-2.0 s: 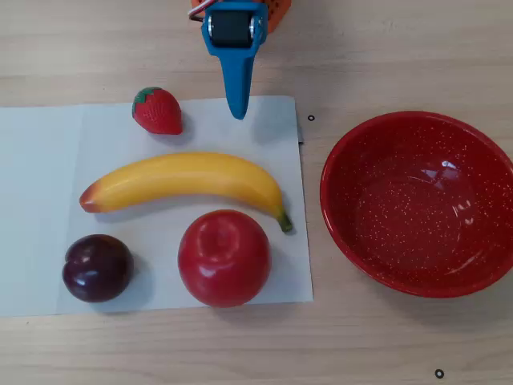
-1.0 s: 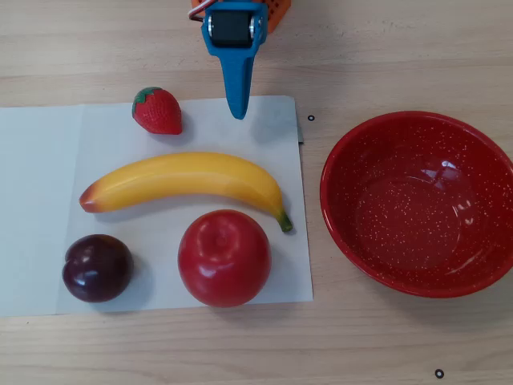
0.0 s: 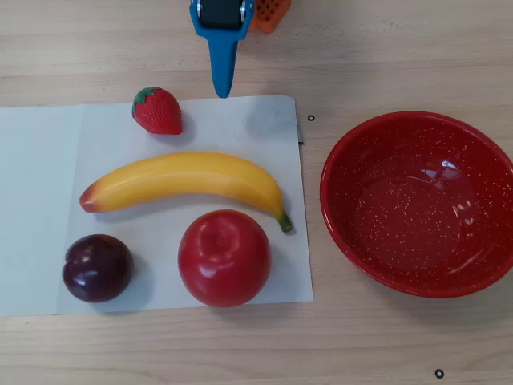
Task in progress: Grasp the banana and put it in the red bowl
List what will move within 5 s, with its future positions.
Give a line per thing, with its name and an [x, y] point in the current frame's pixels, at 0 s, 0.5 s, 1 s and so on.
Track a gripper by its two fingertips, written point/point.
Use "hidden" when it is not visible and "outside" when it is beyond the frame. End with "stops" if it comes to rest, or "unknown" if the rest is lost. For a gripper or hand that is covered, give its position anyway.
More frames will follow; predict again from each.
yellow banana: [185, 179] [185, 179] [185, 179] [185, 179] [185, 179] [185, 179] [185, 179] [185, 179] [184, 167] [167, 121] [242, 104]
blue robot gripper: [223, 96]/[224, 90] [213, 84]/[214, 77] [195, 102]/[198, 84] [190, 149]/[194, 106] [188, 201]/[192, 129] [190, 224]/[193, 148] [192, 232]/[194, 156] [196, 204]/[194, 156] [192, 191]/[191, 145] [177, 148]/[180, 101] [253, 132]/[242, 85]

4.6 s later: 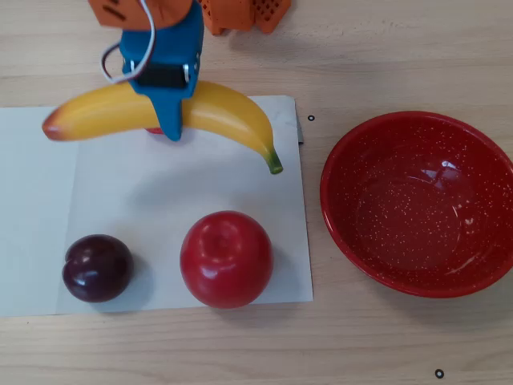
yellow banana: [163, 112] [261, 102] [359, 91] [434, 93] [422, 144] [431, 191] [424, 195] [418, 200] [416, 201] [417, 204] [417, 208]
blue robot gripper: [174, 140]/[178, 92] [273, 130]/[258, 83] [373, 121]/[339, 73] [449, 122]/[401, 77] [431, 169]/[392, 131] [458, 160]/[401, 128] [375, 107]/[343, 84] [292, 54]/[285, 40] [249, 73]/[250, 65] [242, 119]/[243, 110] [241, 120]/[242, 112]

